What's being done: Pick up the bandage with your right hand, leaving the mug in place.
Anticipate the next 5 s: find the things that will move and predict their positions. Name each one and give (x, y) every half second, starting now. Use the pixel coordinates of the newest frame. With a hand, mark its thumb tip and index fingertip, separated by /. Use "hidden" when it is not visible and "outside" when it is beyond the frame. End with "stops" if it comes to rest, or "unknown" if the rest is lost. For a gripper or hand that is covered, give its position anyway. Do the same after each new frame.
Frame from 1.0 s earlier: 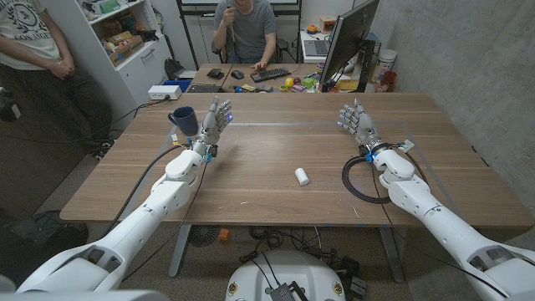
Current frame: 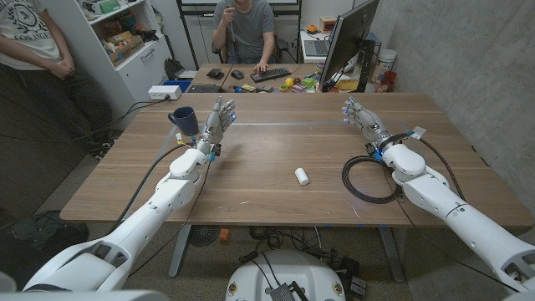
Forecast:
white bandage roll: (302, 176) (302, 176) (302, 176) (302, 176) (302, 176) (302, 176) (302, 176) (302, 176) (301, 176) (305, 171) (318, 150)
left robot hand: (220, 97)/(233, 100) (219, 97)/(233, 100) (221, 99)/(234, 102) (221, 100)/(235, 103) (220, 102)/(233, 104) (216, 102)/(230, 105) (211, 102)/(226, 105) stops
right robot hand: (350, 97)/(344, 102) (340, 116)/(339, 111) (329, 142)/(338, 130) (323, 154)/(334, 139) (312, 164)/(323, 144) (306, 170)/(315, 150) (304, 176)/(310, 158) (303, 180)/(305, 167) (302, 180)/(305, 170) (306, 174)/(309, 165) (319, 154)/(323, 145)

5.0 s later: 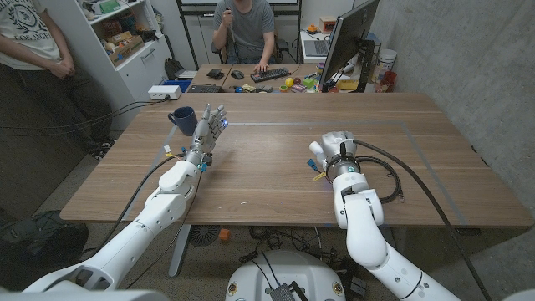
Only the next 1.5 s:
white bandage roll: (318, 150) (333, 115) (343, 90) (344, 83)
right robot hand: (319, 154)/(323, 145) (335, 120)/(339, 110) (345, 95)/(348, 85) (347, 88)/(350, 79)

